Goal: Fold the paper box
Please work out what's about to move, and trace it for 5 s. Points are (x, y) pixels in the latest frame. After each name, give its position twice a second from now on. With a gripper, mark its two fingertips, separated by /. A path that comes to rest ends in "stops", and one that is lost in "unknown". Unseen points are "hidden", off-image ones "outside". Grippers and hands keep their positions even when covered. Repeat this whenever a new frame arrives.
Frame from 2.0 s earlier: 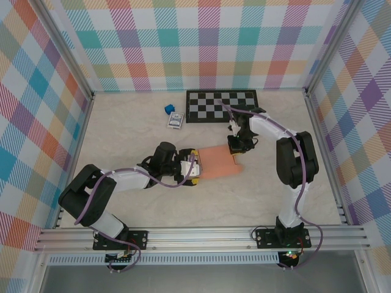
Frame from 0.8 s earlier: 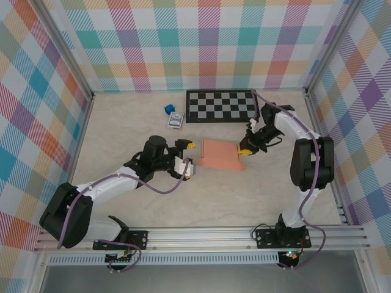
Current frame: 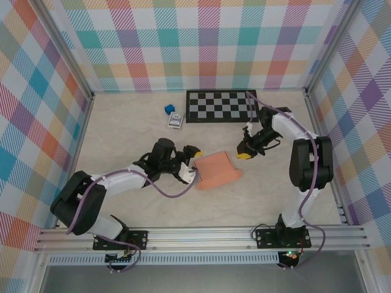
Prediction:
salmon paper box: (216, 170) (216, 170) (216, 170) (216, 170) (217, 171) (219, 173) (218, 174) (216, 176) (217, 172) (218, 157) (206, 144)
robot's left gripper: (201, 155)/(196, 173) (197, 161)/(192, 180) (198, 166)/(193, 184) (199, 166)/(194, 184) (199, 167)/(194, 184) (203, 172)/(197, 190) (206, 175)/(198, 191) (207, 179)/(200, 191) (208, 177)/(203, 186) (207, 159)/(207, 171) (203, 143)/(207, 153)
robot's right gripper: (237, 157)/(238, 157) (231, 156)/(234, 156) (230, 158)/(234, 157) (227, 154)/(232, 154) (226, 158)/(230, 157) (230, 159)/(231, 159) (229, 160)/(229, 160) (226, 163)/(227, 163) (225, 155)/(233, 156) (241, 132)/(252, 133) (244, 128)/(256, 126)

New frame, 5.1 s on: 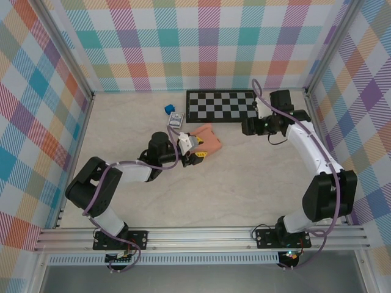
salmon paper box: (203, 141) (202, 143) (201, 144) (194, 153) (193, 153) (192, 153) (192, 153) (193, 156) (194, 158) stops
robot's left gripper: (203, 143)/(207, 153) (184, 127)/(194, 134) (176, 155)/(187, 150) (174, 154)/(183, 148) (169, 147)/(178, 142) (175, 148)/(181, 144) (176, 146)/(183, 143) (192, 137)/(200, 141) (180, 133)/(189, 135) (168, 152)/(177, 148) (168, 153)/(176, 150)
robot's right gripper: (243, 128)/(253, 127) (223, 127)/(232, 125) (209, 135)/(217, 134) (209, 159)/(216, 159) (210, 146)/(220, 148) (203, 148)/(210, 150) (204, 147)/(210, 148) (211, 153)/(217, 150) (217, 134)/(225, 132) (214, 141)/(221, 143) (212, 145)/(217, 147)

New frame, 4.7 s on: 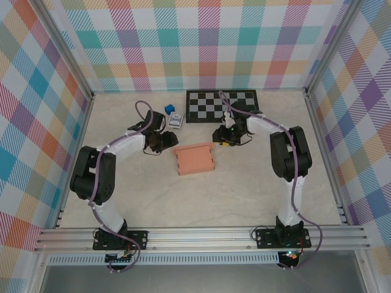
salmon paper box: (195, 159) (194, 159) (195, 157) (198, 152) (201, 147) (204, 142) (209, 140) (215, 147) (216, 149) (218, 151) (216, 155)
robot's left gripper: (166, 147)/(175, 143) (168, 153)/(176, 150) (175, 150)/(175, 150) (176, 139)/(176, 139) (180, 135)/(180, 135) (185, 129)/(185, 129) (191, 127)/(191, 127) (201, 133)/(201, 133) (202, 135)/(202, 135) (203, 136)/(204, 137) (198, 137)/(203, 146)
robot's right gripper: (213, 142)/(220, 144) (210, 145)/(215, 147) (208, 146)/(211, 146) (209, 139)/(211, 139) (210, 141)/(215, 141) (226, 126)/(242, 120) (230, 134)/(241, 122) (229, 143)/(234, 124) (217, 154)/(218, 136) (215, 154)/(215, 144) (213, 156)/(213, 147)

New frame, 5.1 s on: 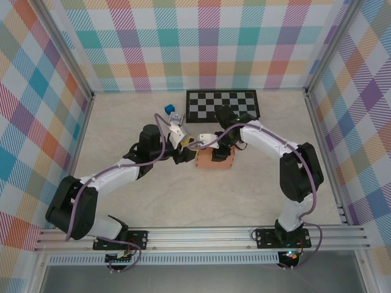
salmon paper box: (215, 156) (211, 159) (211, 159) (211, 159) (211, 158) (211, 158) (210, 159) stops
robot's left gripper: (193, 140)/(199, 149) (170, 135)/(181, 141) (166, 129)/(178, 131) (170, 146)/(182, 143) (181, 152)/(190, 144) (186, 155)/(196, 147) (189, 153)/(199, 145) (192, 152)/(201, 144) (183, 149)/(193, 141) (181, 157)/(196, 146) (186, 154)/(199, 142)
robot's right gripper: (212, 158)/(211, 149) (209, 165)/(207, 152) (208, 164)/(207, 147) (240, 118)/(253, 113) (231, 135)/(241, 141) (229, 138)/(238, 146) (225, 141)/(234, 149) (222, 142)/(230, 150) stops

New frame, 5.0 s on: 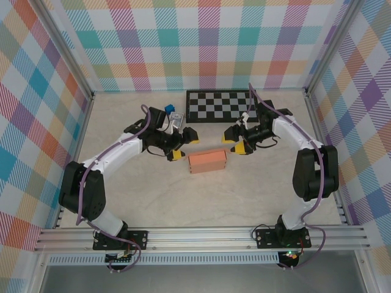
salmon paper box: (208, 161) (207, 162) (207, 162) (207, 162) (209, 163) (211, 164) (214, 165) (216, 160) (217, 151) (218, 150) (219, 153)
robot's left gripper: (185, 155)/(199, 142) (189, 155)/(203, 143) (177, 153)/(191, 145) (180, 157)/(192, 169) (185, 156)/(189, 161) (189, 158)/(193, 163) (187, 158)/(193, 166) (189, 153)/(196, 159) (188, 146)/(195, 148) (192, 140)/(200, 145) (197, 142)/(202, 146)
robot's right gripper: (222, 142)/(231, 151) (221, 141)/(230, 150) (230, 147)/(238, 151) (230, 162)/(236, 156) (231, 155)/(234, 149) (229, 153)/(230, 150) (231, 153)/(231, 152) (233, 149)/(233, 149) (238, 147)/(238, 147) stops

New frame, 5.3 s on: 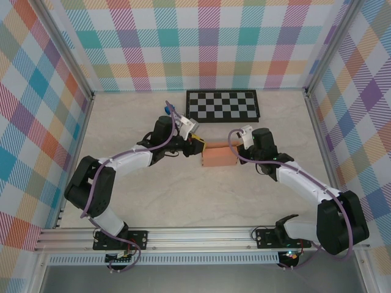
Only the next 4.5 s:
robot's left gripper: (203, 142)/(206, 145) (201, 145)/(205, 149) (201, 148)/(204, 151) (196, 139)/(202, 145) (199, 141)/(205, 146) (191, 136)/(198, 144) (200, 141)/(202, 144) (204, 142)/(204, 142) stops

